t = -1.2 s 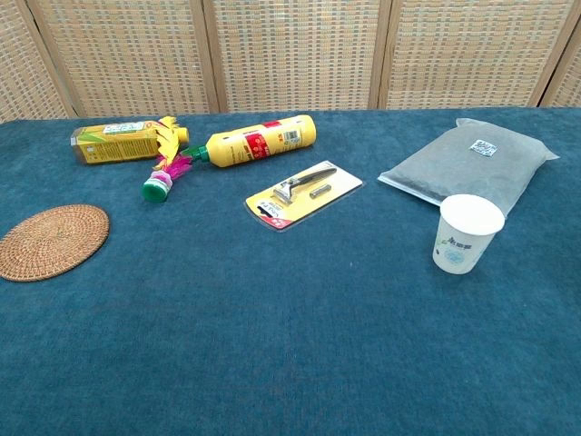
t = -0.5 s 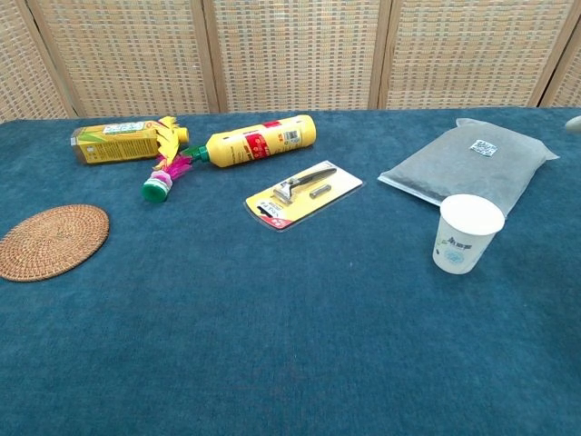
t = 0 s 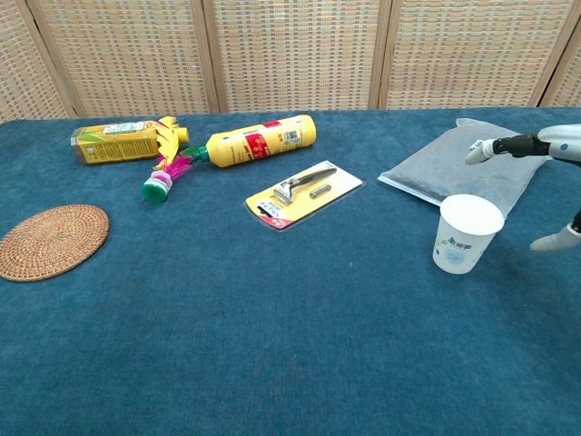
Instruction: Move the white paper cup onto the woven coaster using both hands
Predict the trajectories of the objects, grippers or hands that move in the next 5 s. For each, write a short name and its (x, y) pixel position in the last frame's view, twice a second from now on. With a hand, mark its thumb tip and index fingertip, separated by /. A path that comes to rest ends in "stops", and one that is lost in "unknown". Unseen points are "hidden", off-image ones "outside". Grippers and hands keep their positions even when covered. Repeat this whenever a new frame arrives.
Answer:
white paper cup: (467, 233) (467, 233) (413, 221) (306, 215) (263, 235) (263, 238) (263, 238) (263, 238) (263, 238) (243, 221) (139, 188)
left robot hand: outside outside outside outside outside outside outside (189, 224)/(268, 133) (236, 255)/(319, 177) (234, 244)/(290, 191) (139, 206)/(179, 166)
right robot hand: (533, 246)/(468, 161) (490, 250)/(447, 197) (425, 231)/(391, 184) (315, 223)/(287, 182) (290, 229)/(252, 166) (419, 199)/(361, 97) (568, 183)/(508, 69) outside outside outside outside

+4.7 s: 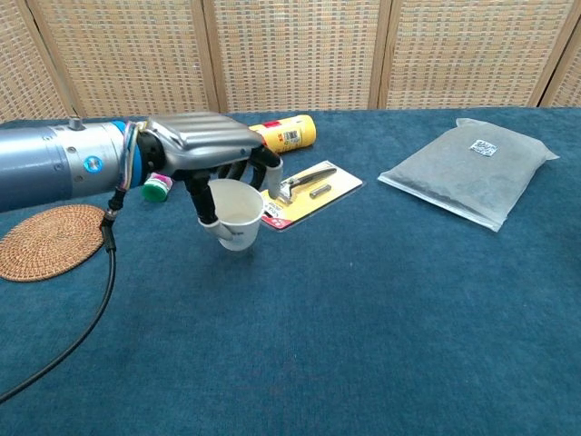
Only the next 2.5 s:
white paper cup: (233, 213) (76, 172) (25, 206) (35, 211) stops
left robot hand: (231, 237)/(274, 195) (77, 185)/(116, 146) (25, 213)/(59, 178) (33, 222)/(75, 177) (7, 186)/(35, 114) outside

